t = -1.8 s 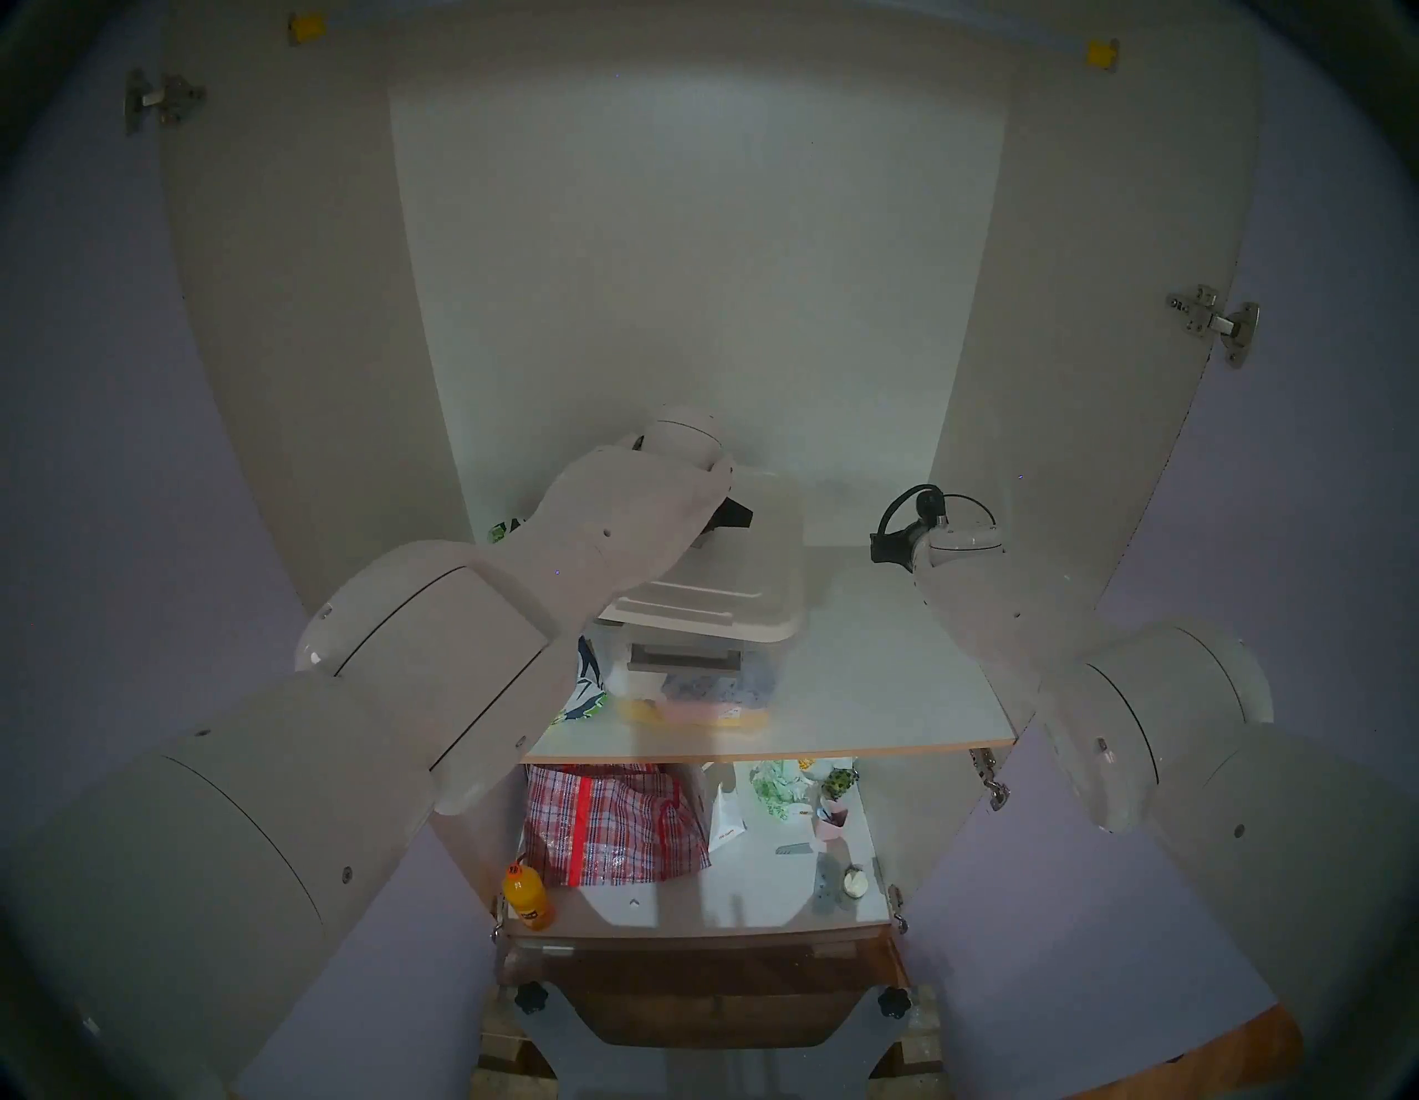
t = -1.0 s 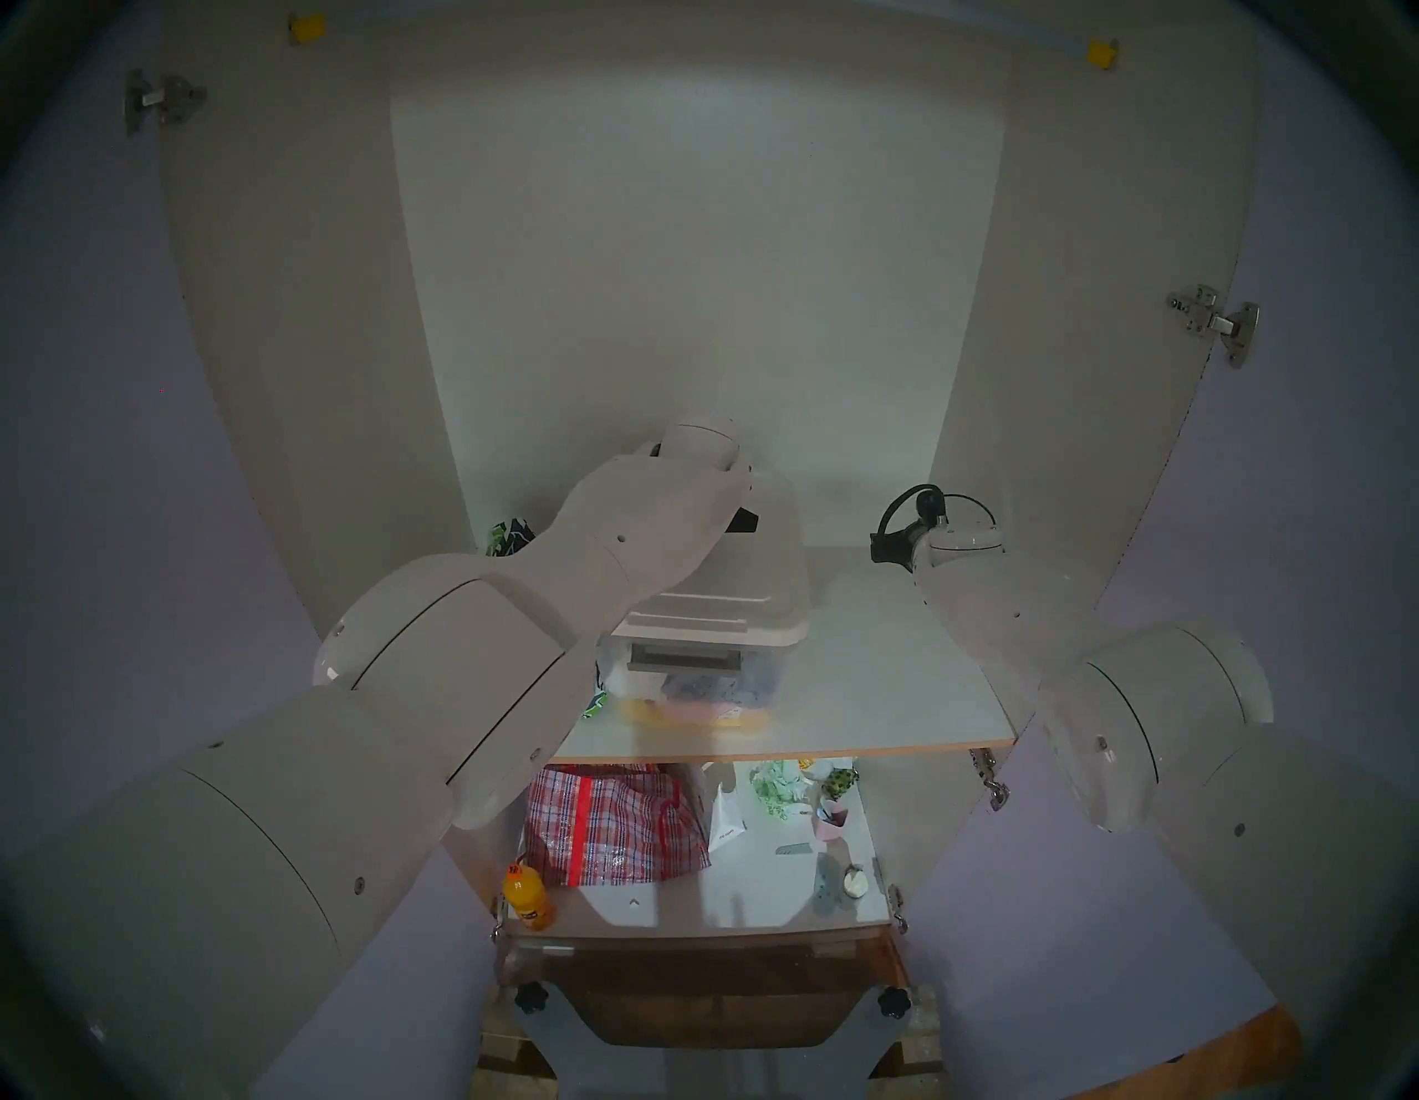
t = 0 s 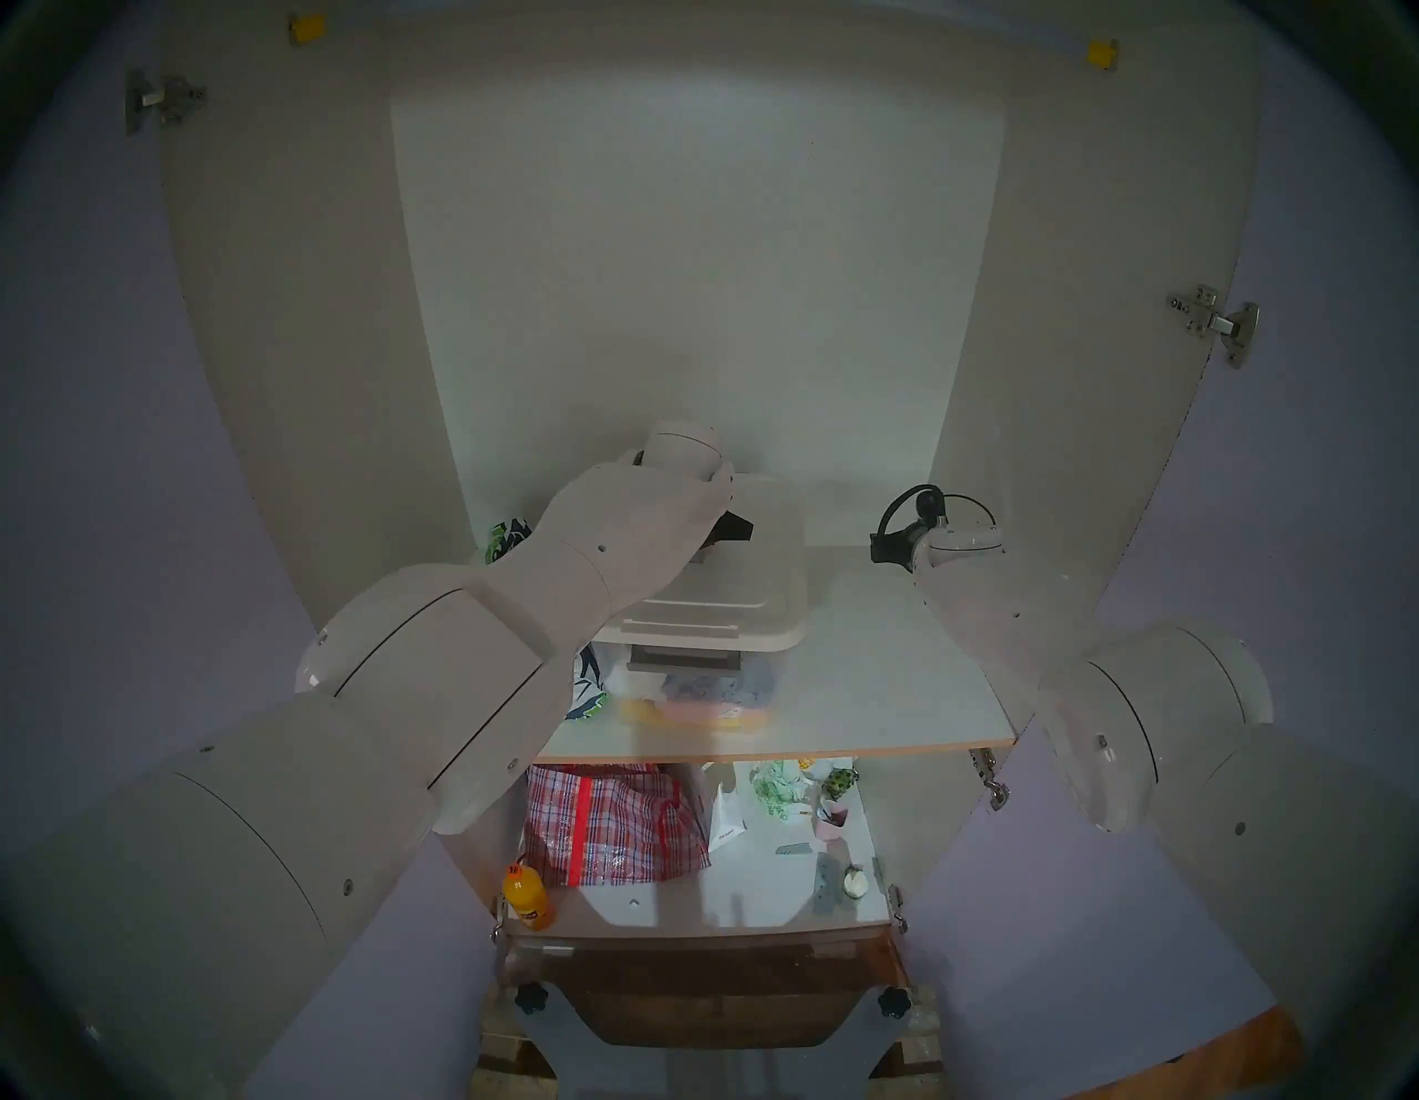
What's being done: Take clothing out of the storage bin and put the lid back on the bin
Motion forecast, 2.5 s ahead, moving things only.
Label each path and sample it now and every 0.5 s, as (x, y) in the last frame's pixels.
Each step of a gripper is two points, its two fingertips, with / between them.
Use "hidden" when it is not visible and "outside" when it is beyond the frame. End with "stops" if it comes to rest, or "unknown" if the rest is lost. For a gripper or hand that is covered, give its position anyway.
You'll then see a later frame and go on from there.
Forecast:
robot's left gripper: (699, 534)/(707, 536) (703, 537)/(710, 539) (700, 536)/(713, 540) (684, 534)/(723, 549) (678, 519)/(726, 538) (667, 488)/(716, 509)

